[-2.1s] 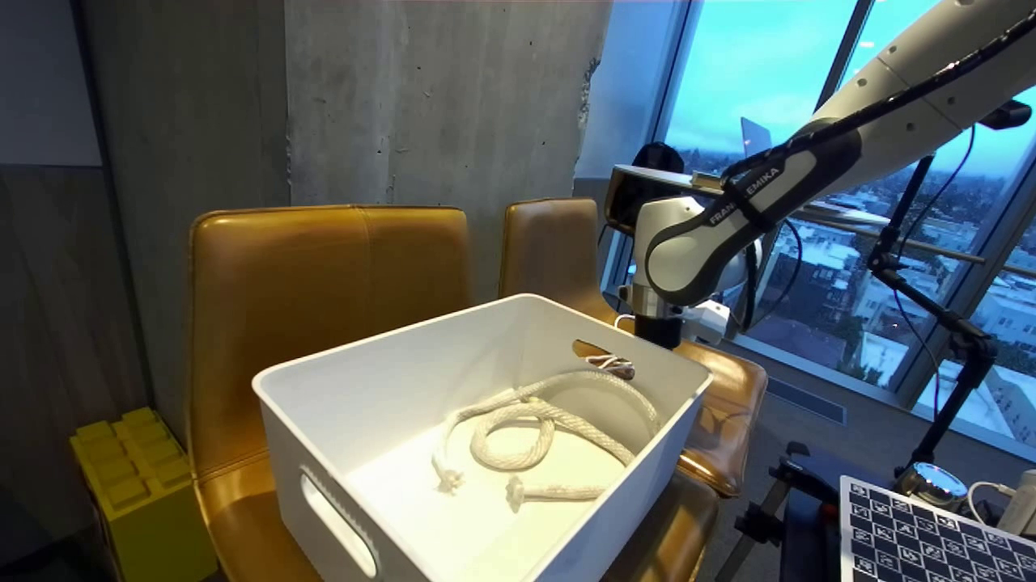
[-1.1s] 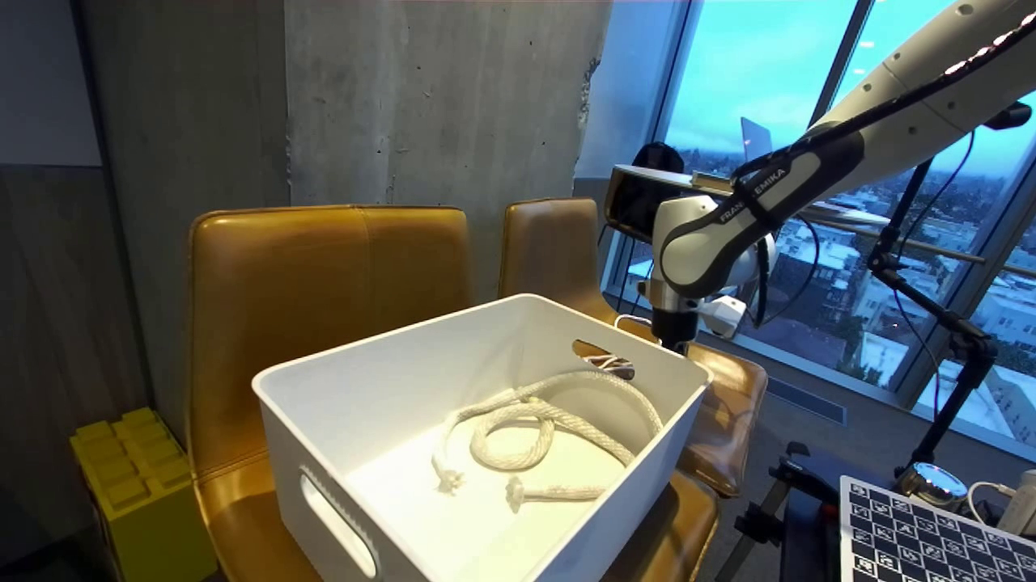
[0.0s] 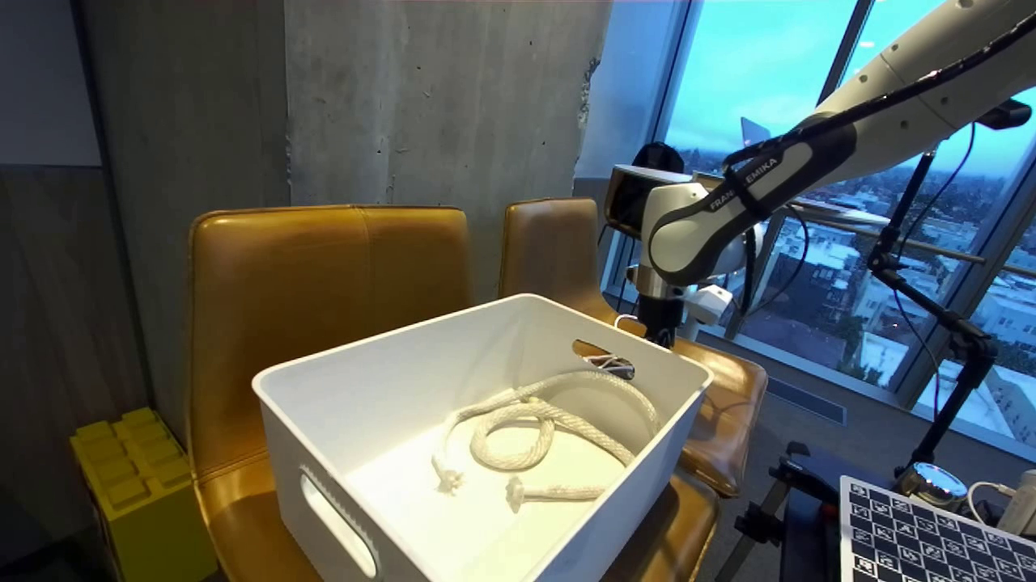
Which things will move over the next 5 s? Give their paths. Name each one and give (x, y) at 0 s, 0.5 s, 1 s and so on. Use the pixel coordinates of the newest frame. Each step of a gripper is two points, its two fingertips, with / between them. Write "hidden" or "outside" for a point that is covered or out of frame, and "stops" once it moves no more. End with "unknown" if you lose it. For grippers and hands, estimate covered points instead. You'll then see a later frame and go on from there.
long thin white cord: (631, 372) (631, 372) (631, 372) (631, 372) (631, 372) (631, 372) (631, 372) (631, 372) (631, 372) (630, 369) (624, 350)
gripper: (659, 369)/(645, 389) (667, 375)/(653, 394) (661, 363)/(645, 380) (659, 375)/(643, 394) (650, 377)/(634, 399) (656, 377)/(641, 403) (653, 379)/(638, 408) (666, 396)/(652, 426) (668, 404)/(660, 423) (664, 403)/(663, 405) (638, 314)/(637, 316)

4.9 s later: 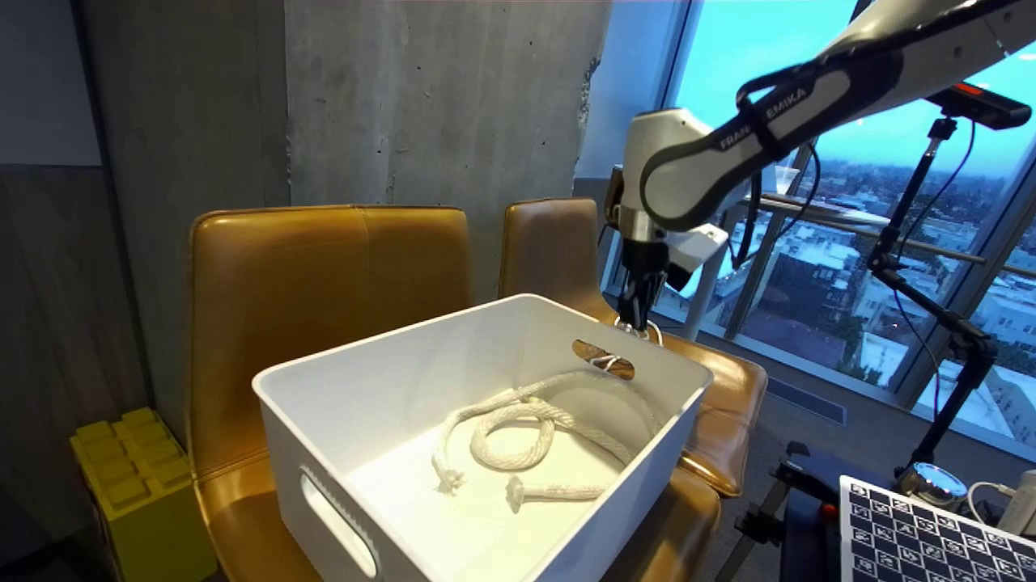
long thin white cord: (625, 356) (619, 315) (616, 260) (597, 206) (577, 200) (562, 235) (547, 270) (531, 371) (518, 453) stops
gripper: (641, 331)/(639, 333) (639, 204)/(636, 205) (656, 109)/(654, 109) outside outside outside (586, 26)/(585, 24) (644, 169)/(641, 172) (696, 217)/(703, 228) (673, 252)/(683, 270) (630, 297)/(645, 325)

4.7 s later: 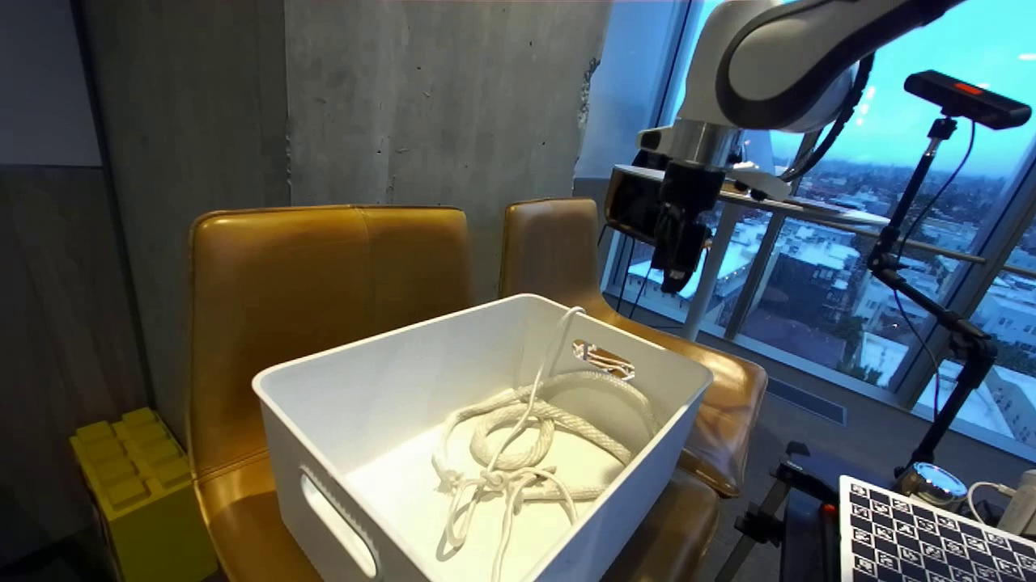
long thin white cord: (518, 453) (518, 453) (518, 451) (519, 442) (519, 432) (520, 402) (521, 331) (553, 313) (580, 345) (580, 381) (554, 390)
gripper: (658, 267)/(669, 290) (618, 309)/(635, 340) (588, 334)/(607, 368) (574, 357)/(585, 375) (576, 350)/(577, 351) (579, 242)/(580, 243) (573, 78)/(573, 79) outside outside (684, 157)/(685, 157) (635, 154)/(636, 154)

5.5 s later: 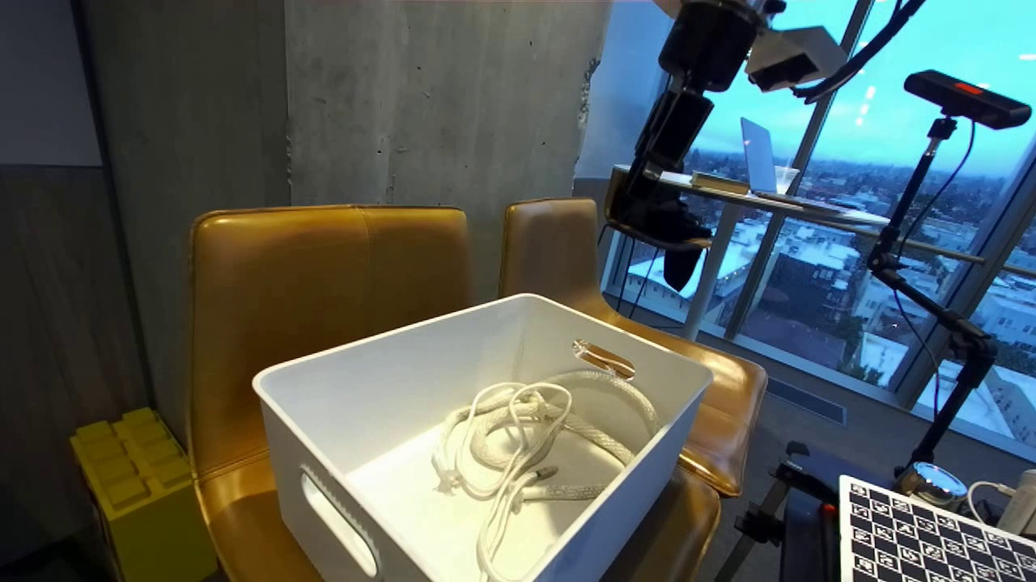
white rope with frayed ends: (612, 354) (612, 354) (612, 354) (612, 354) (612, 354) (612, 354) (612, 354) (612, 353) (615, 336) (591, 285) (545, 222)
gripper: (631, 193)/(637, 200) (676, 243)/(679, 256) (681, 291)/(678, 306) (664, 309)/(656, 324) (641, 315)/(630, 331) (618, 325)/(606, 342) (612, 349)/(600, 368) (620, 354)/(615, 362) (632, 321)/(631, 323) (596, 242)/(594, 243) (549, 161)/(548, 161)

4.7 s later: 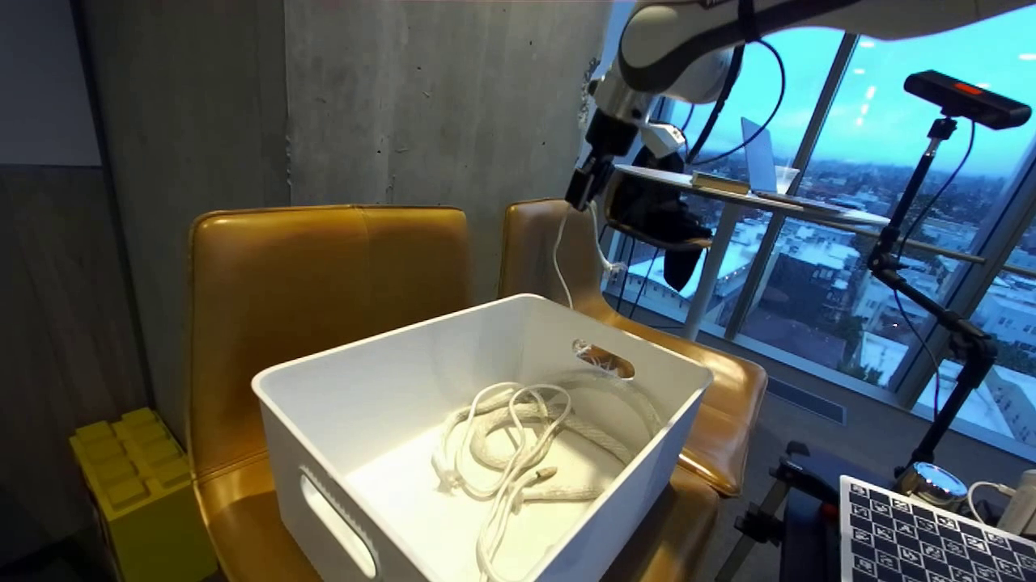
white rope with frayed ends: (581, 267) (527, 199) (480, 112) (523, 130) (620, 158) (605, 196) (540, 434) (531, 467) stops
gripper: (579, 217)/(578, 218) (536, 125)/(535, 125) outside outside outside (647, 79)/(647, 78) (635, 128)/(630, 128) (670, 163)/(664, 170) (688, 238)/(684, 255) (665, 285)/(657, 304) (645, 315)/(635, 337)

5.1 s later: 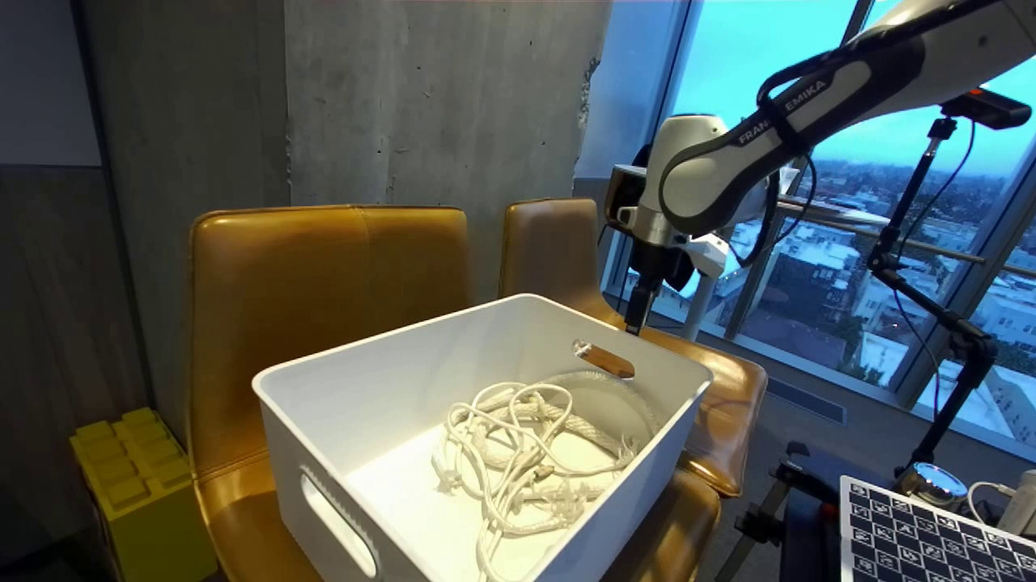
short white rope: (618, 367) (618, 367) (618, 367) (618, 367) (618, 367) (613, 353) (584, 288) (540, 237) (561, 296) (605, 331) (556, 440)
gripper: (642, 319)/(631, 341) (635, 334)/(624, 356) (635, 355)/(623, 378) (636, 374)/(627, 392) (639, 375)/(637, 379) (629, 350)/(628, 352) (602, 268)/(600, 271) (567, 207)/(565, 209) (597, 263)/(596, 268) (640, 282)/(639, 287) (650, 269)/(648, 293)

